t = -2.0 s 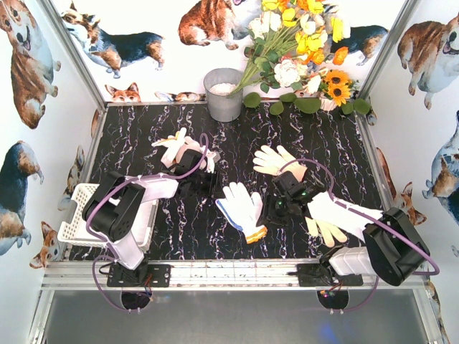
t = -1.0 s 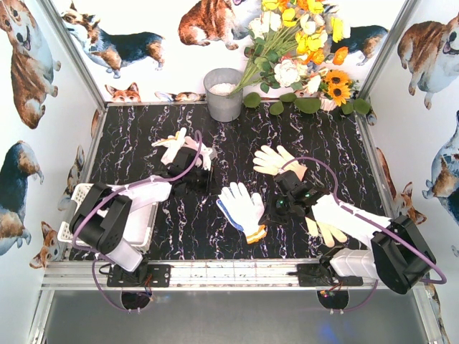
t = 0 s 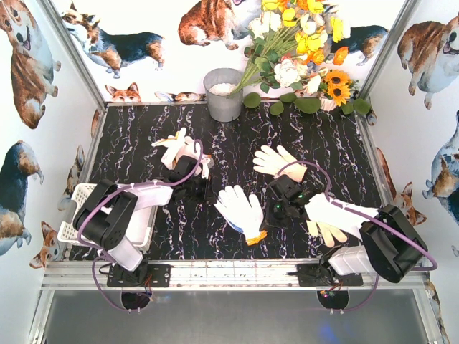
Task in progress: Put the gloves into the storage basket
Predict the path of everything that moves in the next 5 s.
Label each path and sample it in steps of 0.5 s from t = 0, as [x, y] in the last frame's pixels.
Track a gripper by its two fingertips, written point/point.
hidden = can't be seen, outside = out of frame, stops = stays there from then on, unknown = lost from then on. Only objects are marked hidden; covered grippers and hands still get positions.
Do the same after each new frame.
white glove with blue-dotted palm: [242, 213] [242, 214] [242, 214] [242, 214] [230, 218] [227, 219] [227, 219] [228, 218] [229, 217] [231, 215] [232, 213]
white glove with blue-dotted palm: [240, 215] [240, 216] [240, 216] [240, 217] [228, 221] [227, 221] [227, 221] [227, 221] [228, 220] [229, 217] [230, 215]
robot's left gripper: [216, 201]/[216, 201] [215, 194]/[223, 196] [239, 217]/[242, 218] [240, 222]/[240, 223] [227, 226]/[232, 228] [236, 218]/[240, 220] [236, 227]/[238, 228] [234, 230]/[236, 231] [233, 229]/[235, 230] [231, 226]/[235, 229] [214, 211]/[229, 213]
robot's right gripper: [261, 229]/[262, 229] [261, 225]/[269, 227] [265, 233]/[270, 234] [263, 233]/[266, 233] [254, 222]/[261, 224] [252, 217]/[262, 220] [248, 215]/[257, 218] [243, 220]/[251, 223] [243, 225]/[248, 227] [246, 230]/[247, 230] [246, 230]/[246, 230]

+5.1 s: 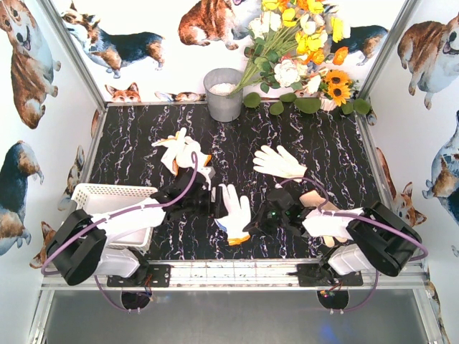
white glove with blue-dotted palm: [232, 213] [234, 211] [236, 210] [245, 212] [251, 213] [253, 213] [252, 215] [250, 218] stops
white glove with blue-dotted palm: [230, 214] [233, 213] [236, 212] [245, 214] [251, 216] [252, 216] [251, 217] [249, 220] stops
robot's left gripper: [212, 212]/[227, 213] [217, 207]/[223, 207] [229, 198]/[230, 198] [246, 198]/[246, 199] [244, 187]/[249, 190] [236, 215]/[238, 217] [235, 223]/[236, 225] [223, 219]/[228, 223] [202, 206]/[212, 208] [199, 208]/[209, 208] [208, 212]/[216, 211]
robot's right gripper: [245, 229]/[245, 230] [244, 228]/[245, 228] [229, 228]/[232, 230] [232, 222]/[244, 229] [260, 205]/[269, 207] [251, 191]/[254, 192] [251, 193]/[253, 194] [258, 199]/[265, 201] [231, 201]/[239, 196] [228, 213]/[234, 206] [228, 211]/[228, 211]

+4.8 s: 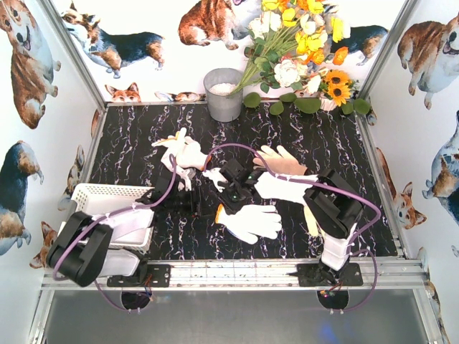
white glove with blue-dotted palm: [250, 221] [247, 222] [247, 224] [247, 226] [247, 226] [246, 226] [245, 226] [241, 224] [220, 214] [181, 206] [148, 204]
white glove with blue-dotted palm: [248, 222] [246, 224] [247, 225] [246, 226] [246, 226] [245, 226] [244, 226] [241, 225] [219, 216] [179, 209] [147, 207]
robot's left gripper: [204, 213]/[213, 212] [213, 210]/[221, 209] [215, 210]/[223, 211] [220, 213]/[226, 214] [225, 219]/[227, 220] [227, 222]/[229, 223] [229, 221]/[229, 222] [225, 220]/[225, 220] [204, 212]/[205, 212] [175, 204]/[176, 204] [146, 201]/[147, 201]
robot's right gripper: [228, 212]/[229, 210] [226, 211]/[226, 211] [228, 213]/[228, 213] [227, 211]/[227, 211] [226, 211]/[226, 211] [225, 211]/[225, 211] [225, 210]/[225, 210] [224, 211]/[231, 205] [235, 199]/[251, 189] [250, 198]/[268, 189] [256, 202]/[274, 191]

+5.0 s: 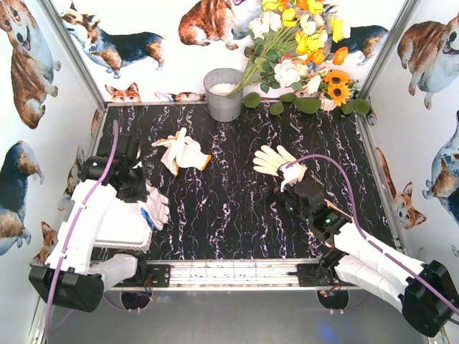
white glove with blue-dotted palm: [146, 204] [144, 203] [145, 205] [143, 206] [138, 210] [136, 211] [132, 212] [128, 214] [125, 215] stops
white glove with blue-dotted palm: [145, 207] [142, 206] [142, 209] [140, 211] [135, 214] [133, 214] [130, 215] [126, 217] [124, 218] stops
robot's left gripper: [144, 201]/[145, 201] [129, 198]/[130, 197] [125, 204]/[126, 203] [128, 209]/[129, 208] [127, 209]/[127, 209] [123, 209]/[124, 209] [119, 210]/[120, 210] [111, 211]/[111, 211] [85, 209]/[106, 201] [90, 190]/[114, 179] [146, 158]/[167, 155]
robot's right gripper: [256, 202]/[274, 192] [259, 204]/[278, 193] [260, 206]/[279, 195] [261, 204]/[280, 193] [261, 203]/[281, 192] [262, 204]/[281, 193] [263, 205]/[282, 193] [264, 204]/[283, 192] [266, 203]/[286, 192] [271, 200]/[292, 190] [260, 189]/[282, 186]

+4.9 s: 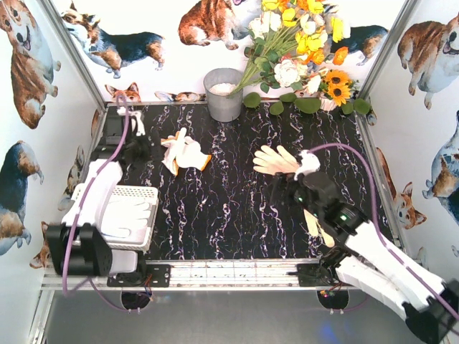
white glove with yellow-dotted palm: [172, 149] [172, 149] [172, 150] [172, 149] [211, 162] [227, 173] [235, 178] [242, 182] [256, 196] [259, 192] [238, 214]
robot's left gripper: [142, 158]/[164, 155] [165, 164]/[176, 163] [169, 168]/[169, 168] [169, 146]/[169, 146] [214, 162]/[214, 162] [234, 174]/[234, 174] [242, 180]/[242, 180] [243, 178]/[245, 176] [194, 158]/[207, 148] [176, 167]/[192, 159] [174, 173]/[190, 165]
robot's right gripper: [263, 190]/[285, 187] [253, 186]/[273, 184] [252, 190]/[270, 188] [251, 186]/[269, 186] [227, 185]/[241, 183] [222, 192]/[238, 187] [231, 191]/[241, 184] [239, 190]/[239, 189] [250, 205]/[251, 205] [255, 199]/[256, 198] [232, 208]/[251, 196]

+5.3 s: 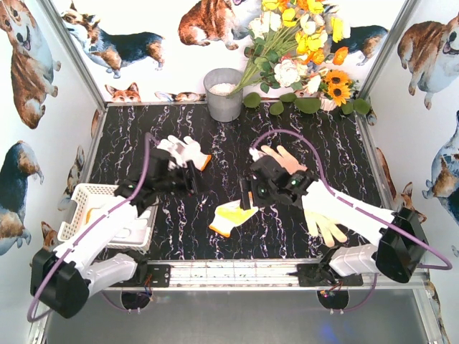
robot's left gripper: [201, 191]/[210, 188] [220, 218]/[224, 217] [223, 225]/[226, 225] [225, 231]/[228, 230] [228, 222]/[236, 221] [218, 225]/[225, 224] [218, 228]/[223, 227] [228, 233]/[232, 233] [221, 226]/[231, 227] [184, 172]/[203, 171] [161, 171]/[181, 167]
robot's right gripper: [241, 206]/[257, 203] [243, 211]/[246, 211] [242, 214]/[245, 214] [237, 194]/[240, 194] [242, 193]/[250, 193] [241, 217]/[251, 218] [240, 220]/[248, 221] [245, 217]/[252, 217] [249, 218]/[260, 217] [249, 206]/[269, 207] [269, 190]/[291, 192]

